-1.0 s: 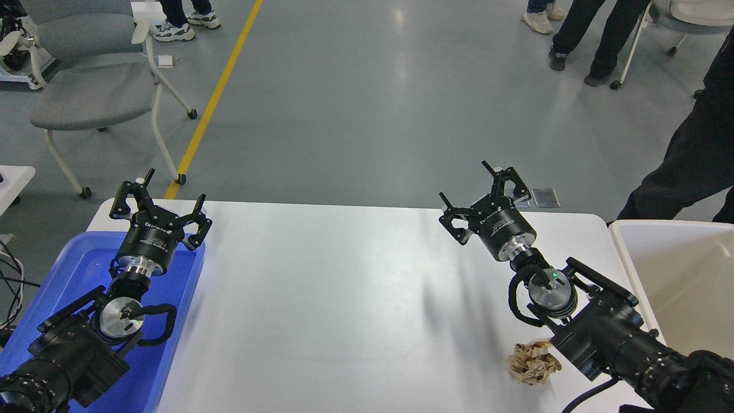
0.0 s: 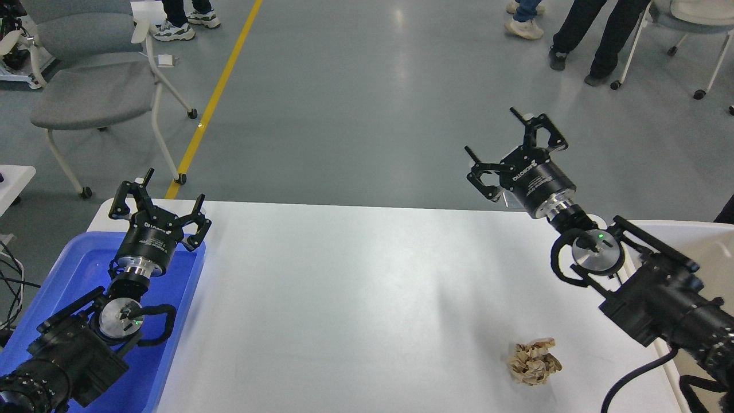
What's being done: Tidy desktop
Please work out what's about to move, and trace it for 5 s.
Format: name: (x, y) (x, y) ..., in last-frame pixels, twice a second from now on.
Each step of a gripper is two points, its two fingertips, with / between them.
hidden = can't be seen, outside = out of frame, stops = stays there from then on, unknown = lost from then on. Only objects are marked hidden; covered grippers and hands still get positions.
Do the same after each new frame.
crumpled brown paper ball: (534, 361) (534, 361) (534, 361) (534, 361) (534, 361) (534, 361) (532, 361) (527, 361) (520, 364) (506, 372) (537, 357)
robot's right gripper: (522, 103)/(479, 138) (600, 16)/(556, 77) (558, 197)/(580, 224) (572, 311)/(610, 313) (536, 327)/(571, 331) (516, 338)/(550, 342) (508, 343)/(542, 346) (500, 343)/(533, 345) (495, 350)/(517, 349) (502, 357)/(502, 357) (526, 341)/(526, 341)

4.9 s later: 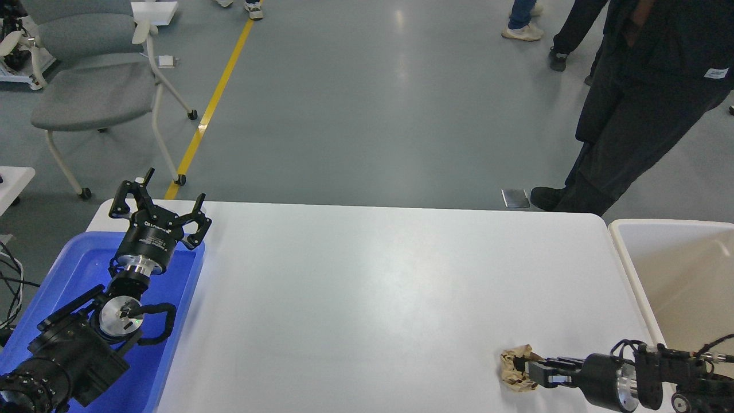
crumpled brown paper ball: (520, 368) (582, 328) (647, 274) (681, 244) hidden hidden (713, 291) hidden hidden hidden hidden
robot's right gripper: (516, 350)/(516, 350) (569, 311)/(569, 311) (642, 258)/(642, 258) outside outside outside outside outside outside/(733, 169) (659, 83)/(608, 121) (541, 119)/(499, 149)

